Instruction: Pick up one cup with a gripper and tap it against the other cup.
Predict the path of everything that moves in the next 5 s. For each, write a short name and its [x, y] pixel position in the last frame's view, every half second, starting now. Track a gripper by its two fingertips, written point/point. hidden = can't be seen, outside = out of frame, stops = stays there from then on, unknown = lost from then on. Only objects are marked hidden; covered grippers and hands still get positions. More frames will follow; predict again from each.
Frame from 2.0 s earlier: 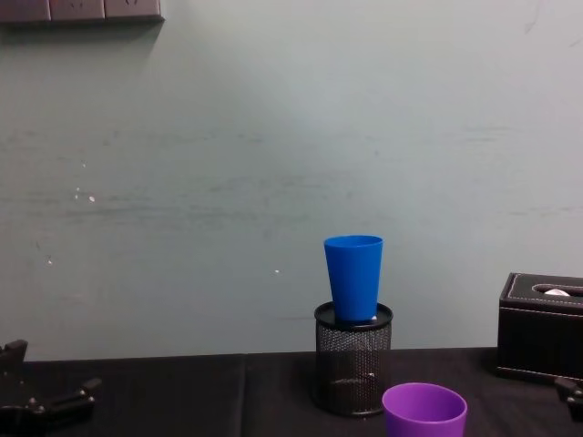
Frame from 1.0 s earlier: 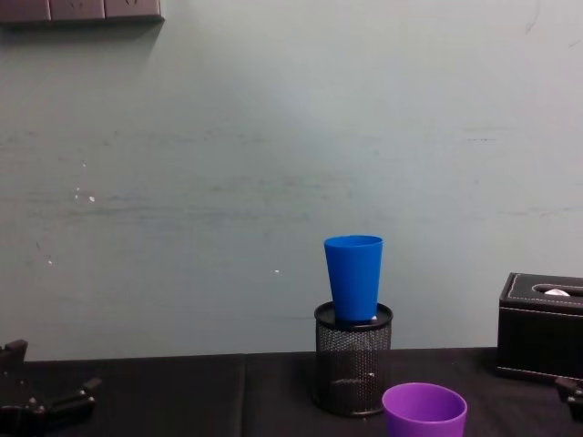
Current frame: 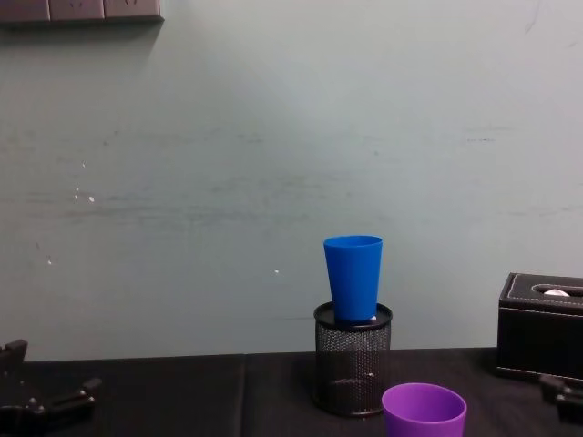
robot's right gripper: [546, 387]/outside [523, 414]/[581, 374] outside/[523, 400] outside/[479, 402] outside/[467, 396] [403, 435]/[457, 390] outside/[446, 394] stops

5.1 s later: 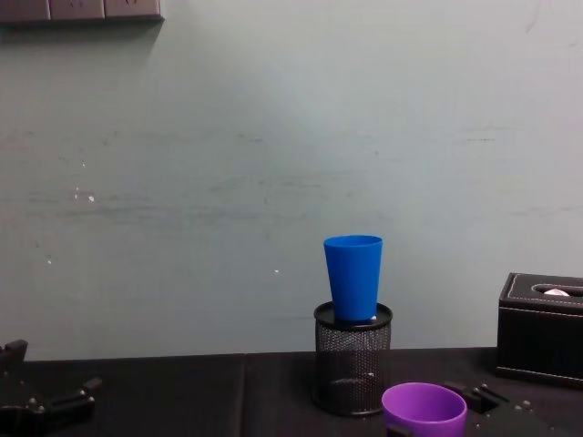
purple plastic cup: [424, 435] [424, 435] [424, 434] [424, 434] [424, 432] [416, 371] [420, 305] [424, 278] [424, 275] [416, 271] [404, 267]
robot's right gripper: [390, 435]/[443, 392] [390, 435]/[443, 392] [394, 430]/[437, 395] [396, 428]/[435, 397] [395, 427]/[434, 396] [387, 364]/[429, 334] [389, 278]/[433, 257] [396, 255]/[440, 235] [396, 255]/[440, 235] [389, 250]/[433, 231] [377, 250]/[419, 234]

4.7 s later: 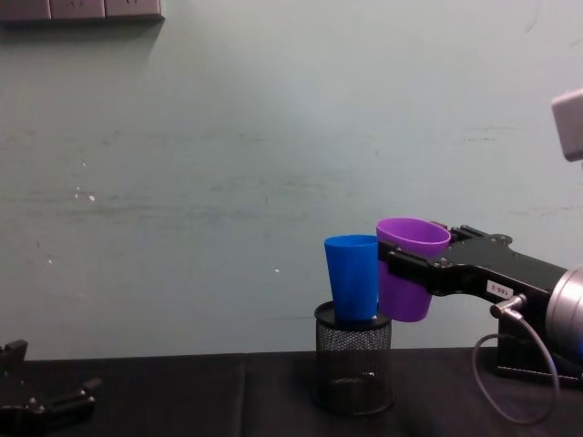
purple plastic cup: [410, 269] [401, 267] [393, 264] [388, 263] [386, 262] [398, 272] [409, 281] [421, 290] stops
robot's right gripper: [384, 248]/[427, 231] [375, 248]/[417, 232] [368, 246]/[409, 229] [362, 244]/[403, 227] [363, 243]/[403, 227] [371, 248]/[413, 233] [385, 255]/[427, 239] [393, 270]/[436, 250] stops

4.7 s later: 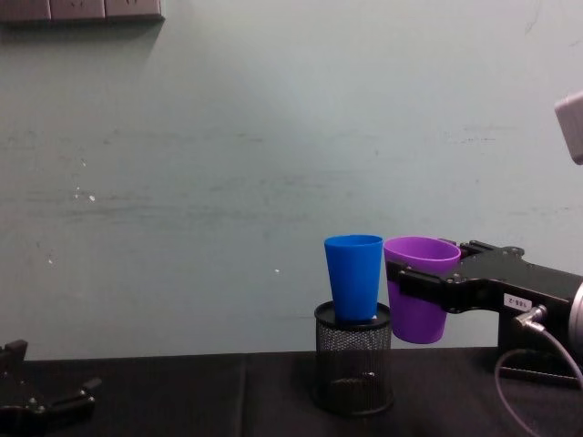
purple plastic cup: [420, 289] [421, 288] [422, 287] [426, 297] [434, 323] [442, 352] [441, 387] [443, 411] [445, 426] [442, 433] [439, 435]
robot's right gripper: [393, 268]/[435, 249] [393, 268]/[435, 249] [393, 268]/[435, 249] [392, 269]/[434, 249] [406, 301]/[448, 279] [411, 331]/[454, 307] [409, 374]/[452, 347] [413, 397]/[456, 369] [415, 415]/[459, 386] [412, 428]/[455, 396] [408, 433]/[450, 401]

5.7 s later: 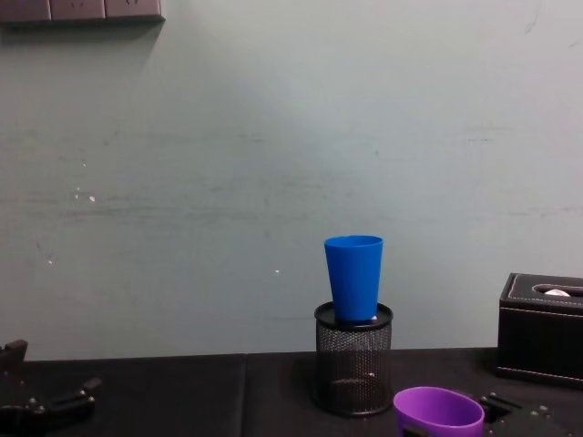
robot's right gripper: [407, 434]/[449, 402] [407, 434]/[449, 402] [407, 434]/[449, 401] [407, 434]/[449, 401] [407, 434]/[449, 401] [407, 434]/[449, 401] [407, 434]/[449, 401] outside/[456, 398] outside/[458, 397] [401, 422]/[459, 380] [412, 366]/[471, 332]

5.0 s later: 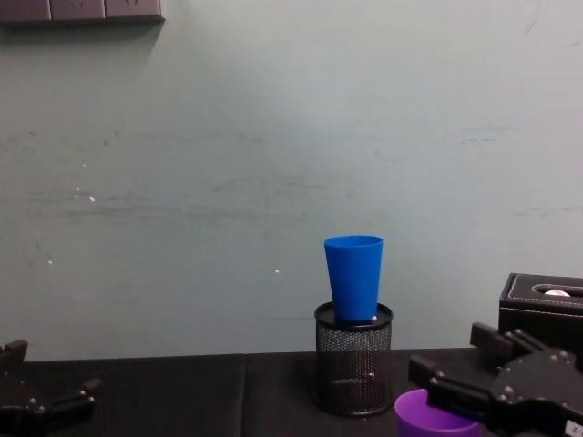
robot's right gripper: [412, 366]/[471, 332] [414, 359]/[474, 326] [414, 361]/[474, 328] [415, 362]/[476, 329] [430, 363]/[493, 333] [471, 353]/[541, 332] [487, 371]/[559, 351] [489, 394]/[561, 374] stops

